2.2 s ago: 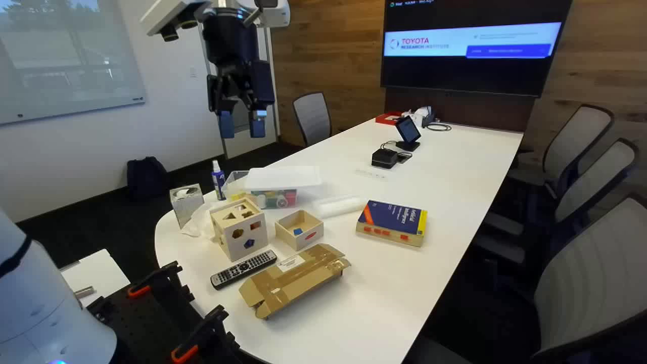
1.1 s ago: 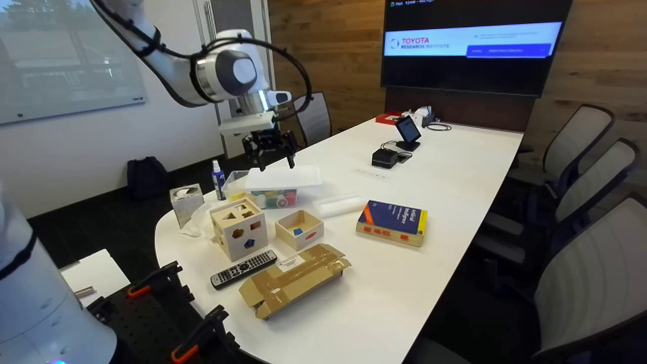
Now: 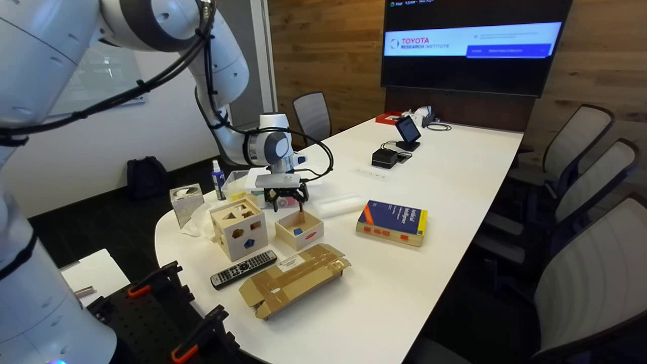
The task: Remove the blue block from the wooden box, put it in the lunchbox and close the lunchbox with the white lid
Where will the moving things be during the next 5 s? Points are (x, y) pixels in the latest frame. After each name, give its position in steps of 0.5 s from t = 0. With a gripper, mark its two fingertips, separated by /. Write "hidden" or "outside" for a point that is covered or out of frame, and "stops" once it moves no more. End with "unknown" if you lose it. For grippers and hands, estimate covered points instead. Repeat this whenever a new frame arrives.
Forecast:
gripper: (301, 210)/(278, 211) (303, 221)/(281, 221) (307, 223)/(285, 223) (309, 220)/(287, 216) (313, 221)/(291, 217) (308, 226)/(286, 223) (308, 227)/(286, 224) (317, 227)/(295, 223) (315, 228)/(293, 223) (311, 230)/(289, 226) (315, 233)/(293, 229)

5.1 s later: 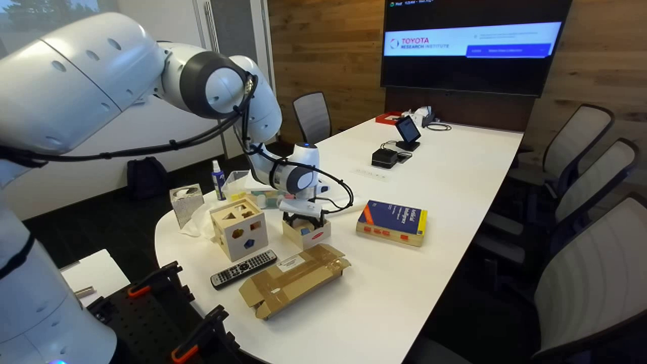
blue block: (304, 232) (303, 231) (303, 231) (307, 222) (305, 202) (284, 180) (251, 170) (244, 173) (239, 176) (239, 178) hidden
gripper: (315, 233)/(293, 230) (310, 234)/(297, 232) (307, 234)/(299, 233) (311, 227)/(303, 226) (311, 207)/(303, 206) (290, 182)/(282, 183) (256, 170)/(249, 173) (243, 172)/(237, 175) (245, 177)/(240, 180) (245, 177)/(239, 180) (250, 174)/(238, 181)

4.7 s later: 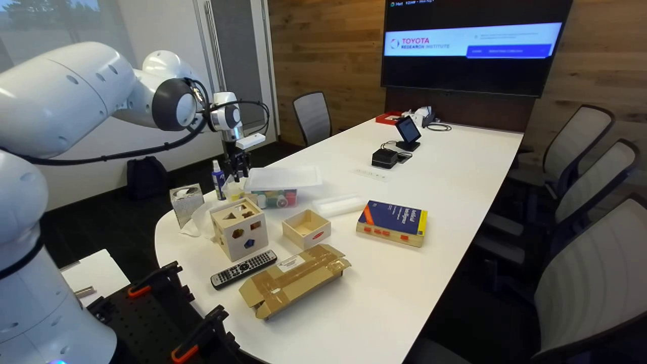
white lid: (283, 177) (283, 177) (283, 177) (283, 177) (280, 178) (275, 179) (270, 179) (266, 179) stops
gripper: (246, 177)/(238, 181) (254, 172)/(241, 180) (261, 175)/(250, 184) (261, 174)/(251, 183) (255, 177)/(247, 185) (249, 177)/(241, 185) (245, 178)/(236, 185) (240, 178)/(232, 186) (237, 180)/(229, 187) (237, 179)/(228, 186) (243, 178)/(233, 184)

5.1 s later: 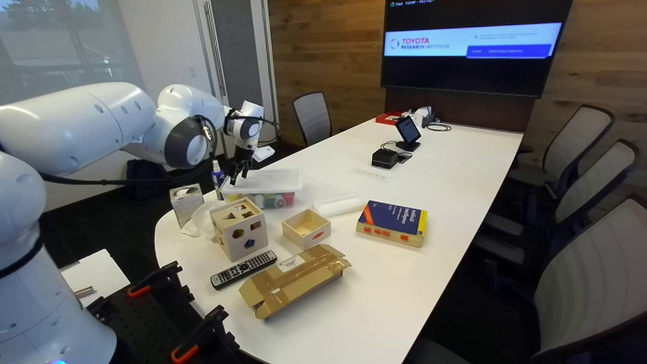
gripper: (243, 177)/(233, 184) (260, 169)/(249, 177) (300, 169)/(286, 178) (325, 175)/(307, 184) (321, 182)/(303, 189) (314, 187)/(296, 193) (309, 187)/(291, 193) (304, 188)/(287, 194) stops

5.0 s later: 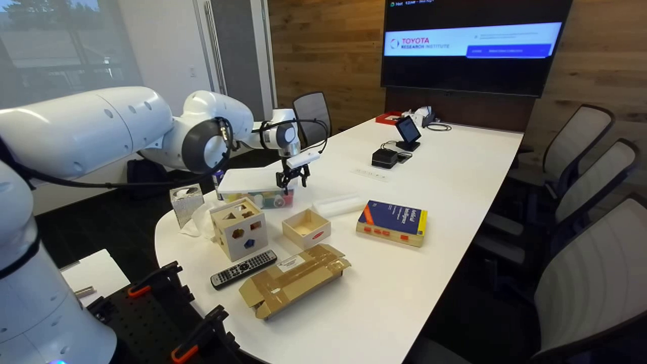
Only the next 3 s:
gripper: (303, 186)/(287, 194) (294, 173)/(279, 181) (263, 171)/(251, 179) (250, 180)/(241, 188) (251, 186)/(242, 195) (252, 186)/(243, 194) (265, 174)/(255, 183)

